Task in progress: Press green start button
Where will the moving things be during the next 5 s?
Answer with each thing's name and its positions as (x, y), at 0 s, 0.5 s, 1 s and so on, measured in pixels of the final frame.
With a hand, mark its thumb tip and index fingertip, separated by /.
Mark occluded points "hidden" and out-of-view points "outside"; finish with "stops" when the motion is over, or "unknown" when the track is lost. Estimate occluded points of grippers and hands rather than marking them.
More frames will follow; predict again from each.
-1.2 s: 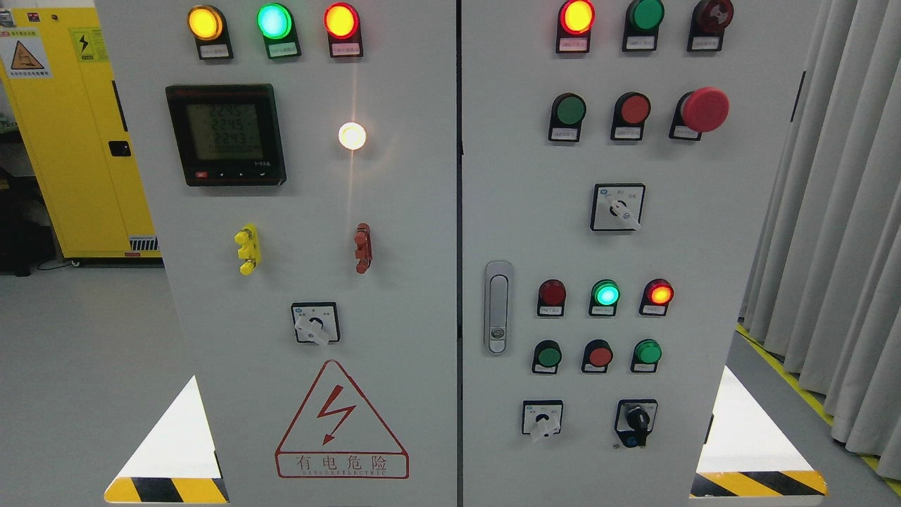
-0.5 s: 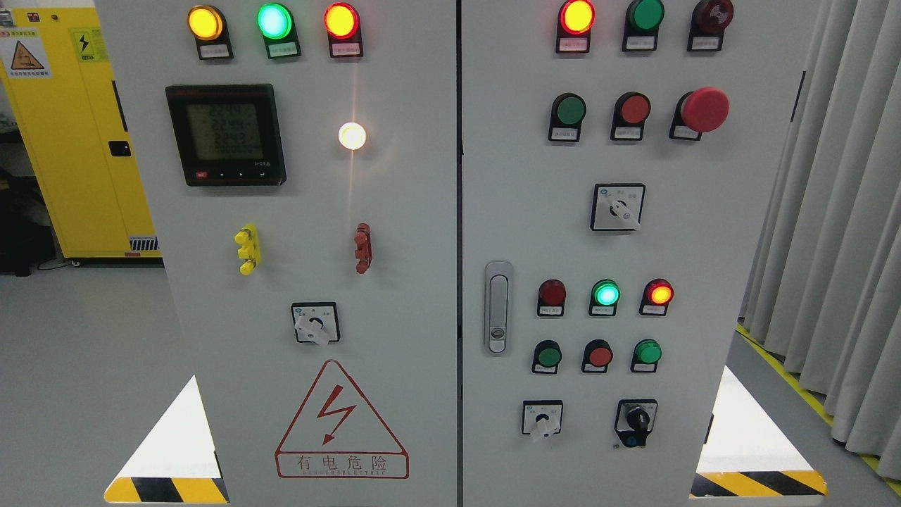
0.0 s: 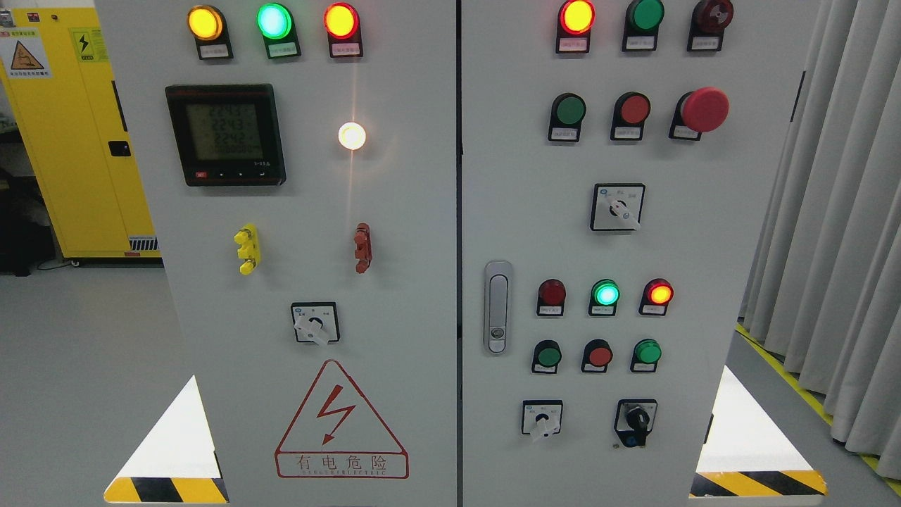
robot hand: outside outside outside outside outside (580, 506)/(566, 459) (576, 501)/(563, 418) (569, 473)/(557, 381) (562, 456)/(548, 368) (555, 449)/(545, 365) (560, 440)/(551, 359)

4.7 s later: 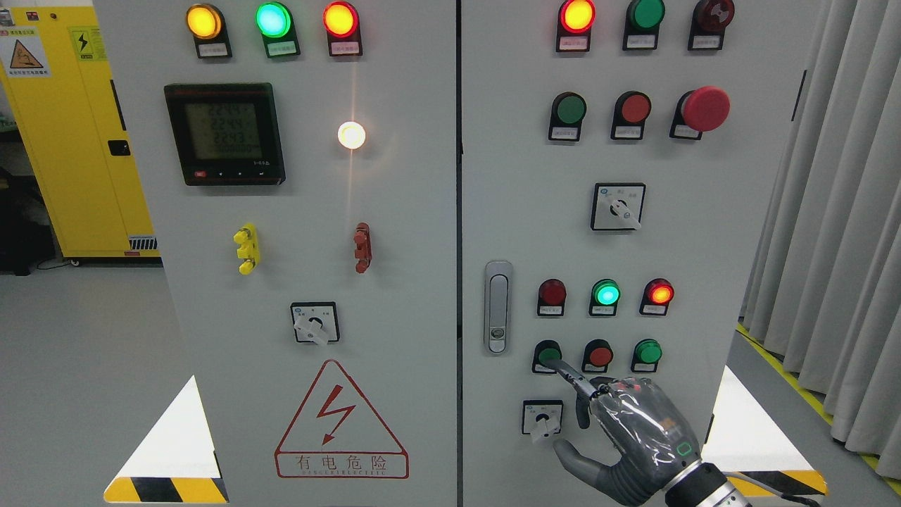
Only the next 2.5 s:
robot hand: (558, 444)/(546, 362) (562, 438)/(555, 358) (560, 434)/(553, 355) (562, 454)/(553, 379) (564, 473)/(552, 404) (574, 470)/(562, 383)

